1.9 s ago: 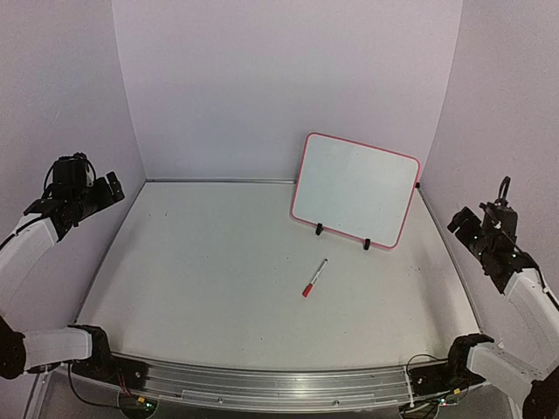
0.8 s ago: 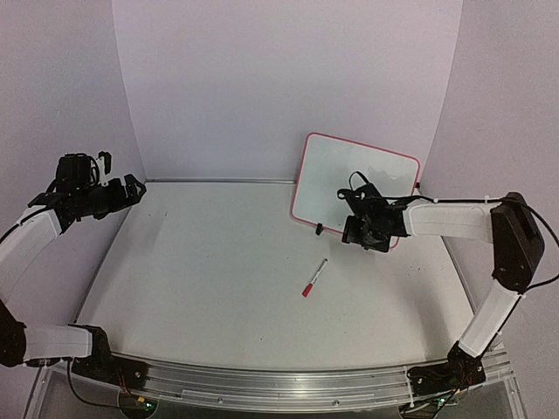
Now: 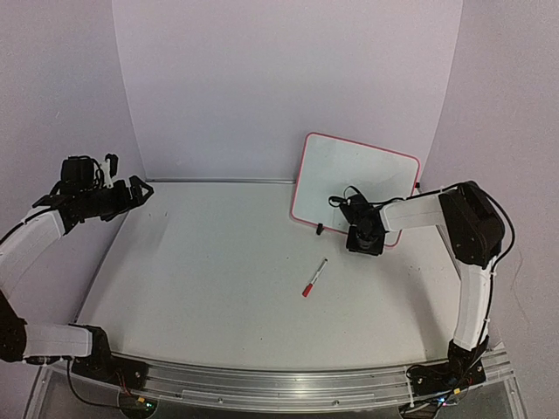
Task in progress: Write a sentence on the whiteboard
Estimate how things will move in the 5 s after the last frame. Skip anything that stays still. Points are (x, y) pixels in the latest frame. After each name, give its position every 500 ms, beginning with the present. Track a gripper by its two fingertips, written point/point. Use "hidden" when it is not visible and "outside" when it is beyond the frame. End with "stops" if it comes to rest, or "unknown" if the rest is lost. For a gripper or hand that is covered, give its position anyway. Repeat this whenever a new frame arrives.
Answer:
pink-framed whiteboard: (354, 189) (353, 187) (334, 193) (314, 199) (295, 204) stops
white marker pen: (317, 274) (317, 274) (317, 274) (317, 274) (316, 274) (308, 276) (307, 277) (307, 277) (310, 276) (308, 259) (278, 214)
red marker cap: (307, 291) (307, 291) (307, 291) (307, 291) (306, 291) (304, 295) (304, 295) (304, 295) (305, 295) (305, 280) (272, 239)
left gripper: (153, 189)/(154, 192) (155, 189)/(155, 193) (155, 191)/(155, 195) (156, 194)/(156, 197) (156, 196)/(157, 199) (157, 200)/(158, 202) (158, 204)/(159, 208) (160, 209)/(160, 212) (164, 212)/(164, 215) (198, 218)/(198, 222) (244, 210)/(244, 215)
right gripper: (360, 245)/(369, 247) (363, 244)/(370, 245) (351, 246)/(358, 247) (338, 249)/(345, 249) (327, 252)/(333, 251) (325, 259)/(333, 252) (311, 262)/(325, 261) (303, 268)/(320, 270) (307, 275)/(313, 276) (305, 256)/(311, 257) (276, 211)/(281, 208)

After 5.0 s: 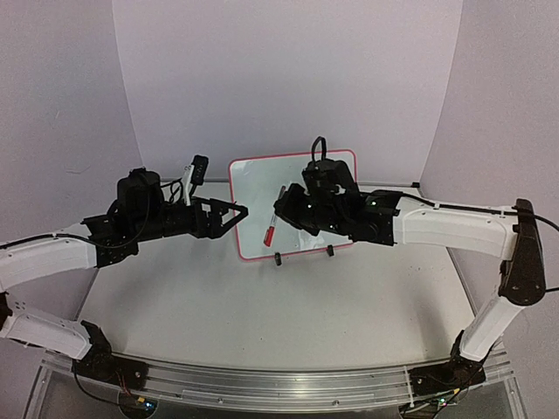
white marker pen: (276, 211) (271, 193) (277, 190) (280, 214) (280, 241) (282, 239) (284, 240) stops
red marker cap: (269, 237) (260, 217) (262, 214) (258, 235) (252, 257) stops
left gripper: (247, 209)/(247, 214) (265, 214)/(265, 219) (269, 216)/(269, 221) (263, 237)/(262, 241) (256, 260)/(253, 265) (257, 258)/(254, 263) (258, 259)/(256, 264) stops
right gripper: (274, 208)/(279, 204) (270, 192)/(272, 187) (268, 200)/(266, 184) (292, 185)/(292, 177) (299, 225)/(284, 216) (288, 240)/(280, 229) (279, 248)/(272, 240) (278, 244)/(272, 237) (277, 245)/(272, 239) stops

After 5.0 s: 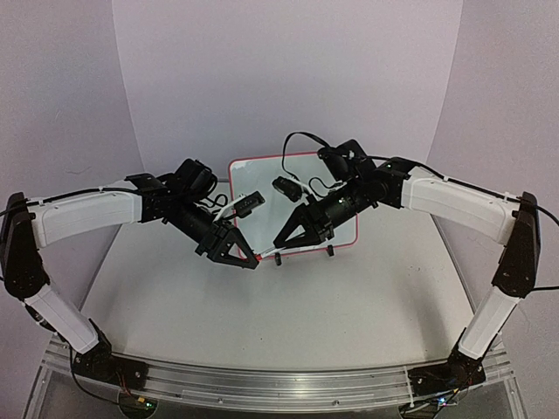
white marker pen: (283, 244) (285, 245) (299, 233) (314, 221) (335, 215) (347, 211) (349, 210) (342, 209) (312, 212) (289, 205) (278, 195)
red marker cap: (254, 258) (255, 259) (252, 262) (248, 265) (227, 268) (216, 276) (218, 291) (214, 301) stops
left gripper: (259, 262)/(255, 267) (259, 263)/(256, 268) (256, 266)/(253, 272) (252, 269)/(249, 275) (231, 269)/(229, 275) (221, 274)/(219, 279) (224, 281)/(221, 287) (229, 265)/(226, 271) (229, 206)/(229, 211) (236, 202)/(236, 206) (237, 204)/(237, 208)
right gripper: (278, 248)/(273, 242) (279, 252)/(275, 246) (300, 238)/(297, 231) (321, 223)/(319, 216) (336, 218)/(334, 212) (343, 214)/(342, 209) (343, 213)/(342, 208) (336, 212)/(336, 207) (306, 213)/(306, 209) (283, 207)/(283, 203) (271, 197)/(271, 193)

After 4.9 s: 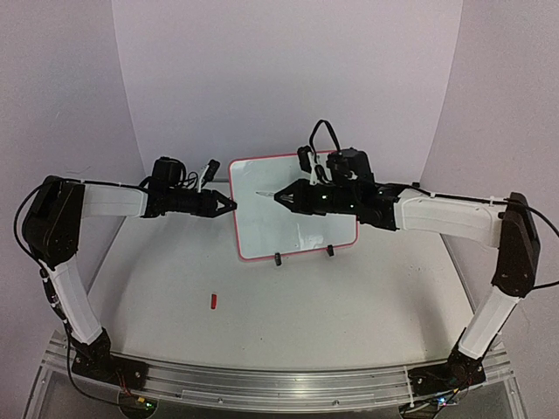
white marker pen: (280, 196) (268, 189) (260, 181) (259, 179) (259, 187) (259, 195) (262, 190) (258, 179) (258, 174) (258, 182) (261, 185)
right gripper: (274, 199)/(274, 195) (262, 190)/(262, 186) (253, 183)/(254, 179) (252, 182)/(253, 177) (252, 189)/(252, 185) (252, 198)/(252, 194) (254, 193)/(255, 189) (251, 181)/(252, 177) (250, 177)/(251, 173) (250, 184)/(251, 180) (254, 188)/(255, 184)

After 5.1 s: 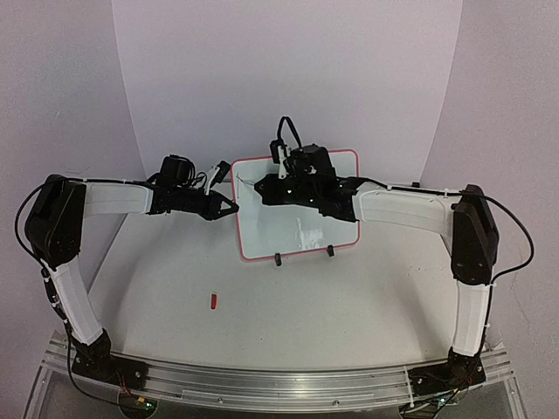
white marker pen: (261, 186) (264, 188) (261, 192) (260, 194) (263, 195) (267, 196) (270, 188) (270, 195) (271, 191) (269, 193) (267, 197)
right gripper: (254, 189)/(255, 184) (256, 191)/(257, 187) (254, 195)/(254, 191) (253, 196)/(253, 192) (256, 197)/(256, 193) (259, 198)/(260, 194) (262, 190)/(263, 186) (261, 197)/(262, 193) (262, 194)/(263, 189) (261, 196)/(262, 192) (259, 200)/(260, 196)

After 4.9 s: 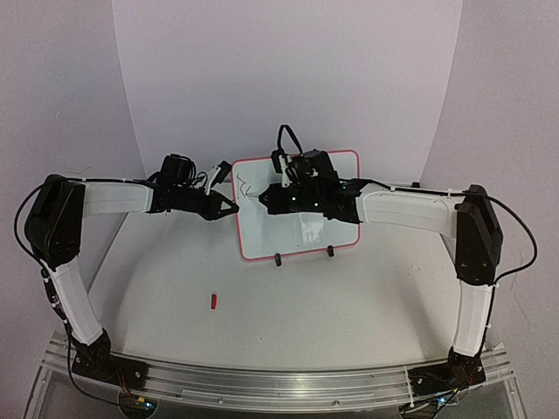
white marker pen: (266, 198) (267, 194) (269, 194) (270, 199) (271, 202) (276, 186) (271, 183) (270, 184) (270, 188) (276, 196) (284, 192)
right gripper: (259, 201)/(259, 196) (259, 196)/(260, 192) (261, 197)/(262, 193) (262, 202)/(263, 197) (264, 205)/(264, 200) (268, 188)/(269, 184) (263, 186)/(264, 182) (263, 187)/(263, 183) (262, 190)/(263, 186) (267, 199)/(268, 194) (275, 195)/(276, 190)

